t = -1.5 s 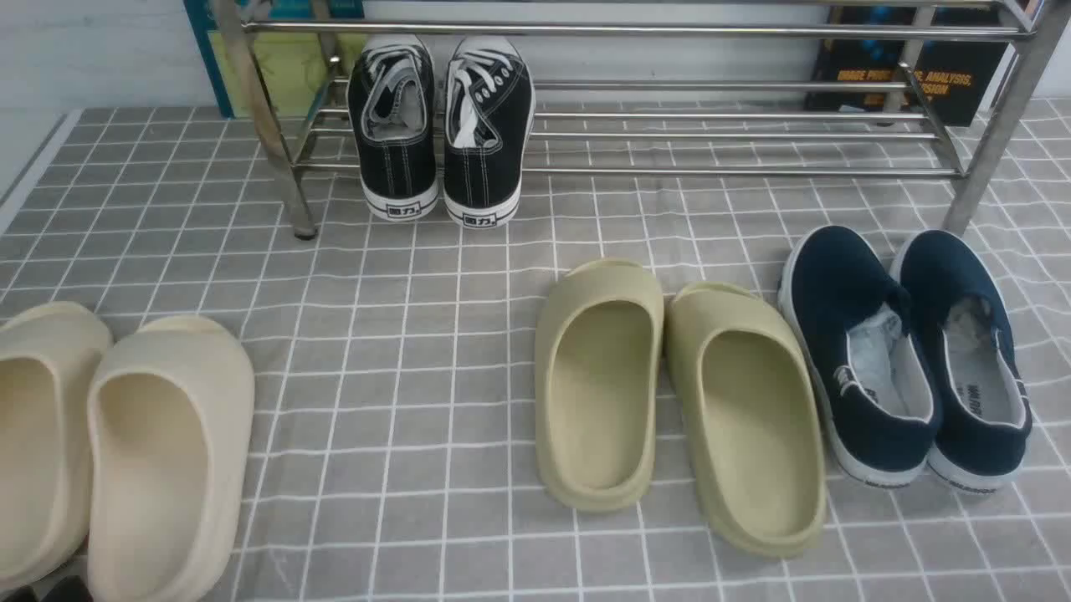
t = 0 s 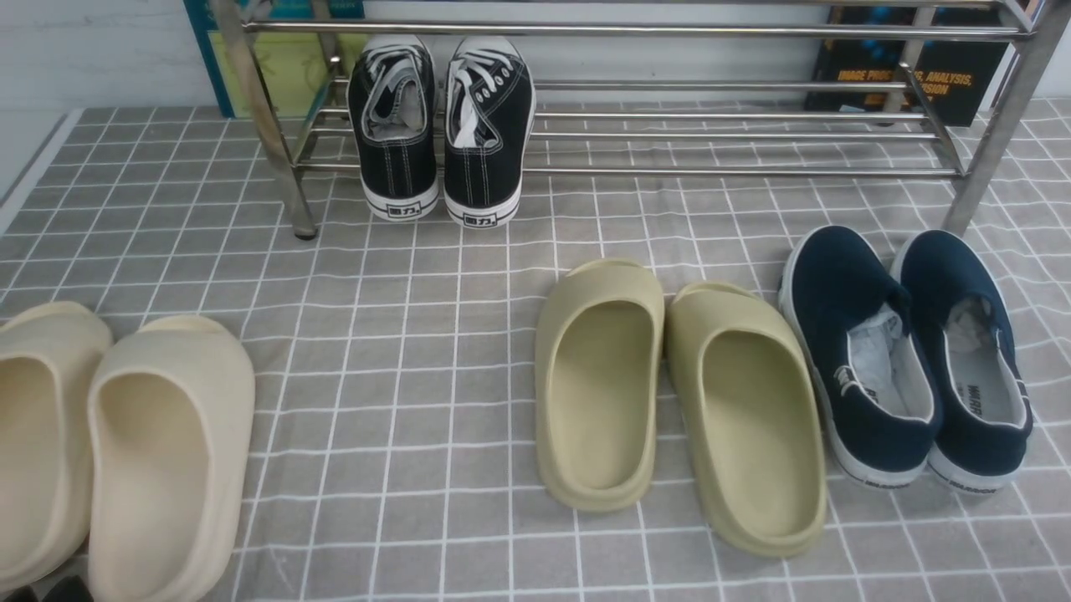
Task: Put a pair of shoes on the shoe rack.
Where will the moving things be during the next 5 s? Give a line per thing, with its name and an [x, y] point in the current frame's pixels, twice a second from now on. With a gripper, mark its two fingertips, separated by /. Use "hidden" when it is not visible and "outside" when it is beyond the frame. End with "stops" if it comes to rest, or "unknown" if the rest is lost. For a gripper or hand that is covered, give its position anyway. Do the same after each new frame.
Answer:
navy slip-on shoe: [860, 355] [860, 355] [860, 355] [860, 355] [860, 355] [860, 355] [888, 271] [867, 197] [802, 157] [758, 114] [744, 128]
robot's right gripper: outside outside outside outside [966, 426]/[1004, 408] [833, 443]/[884, 418] [895, 372]/[901, 369] [862, 285]/[867, 282] [792, 221]/[796, 218] [746, 192]/[751, 189] [744, 170]/[780, 150]

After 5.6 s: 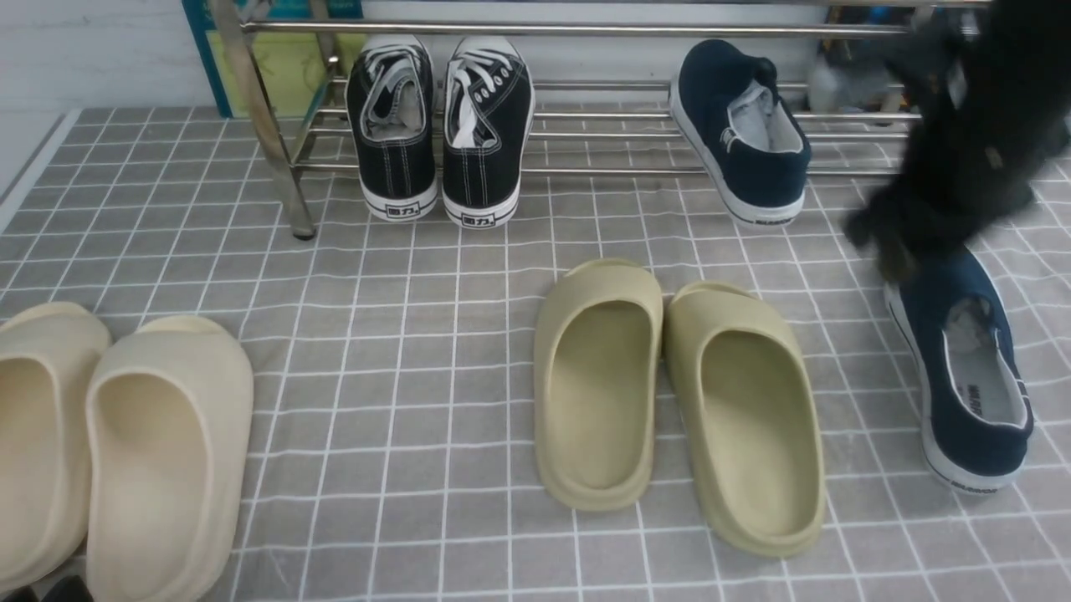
navy slip-on shoe: [962, 360] [962, 360] [958, 342] [936, 259] [903, 197] [867, 152] [838, 120] [833, 130] stops
robot's right gripper: [887, 279]/[936, 258] [931, 428]/[984, 411] [930, 435]/[963, 426] [930, 308]/[935, 306] [908, 275]/[913, 273] [842, 194]/[846, 192] [819, 186]/[838, 172] [871, 167]/[913, 140] [1007, 183]/[1007, 183] outside outside

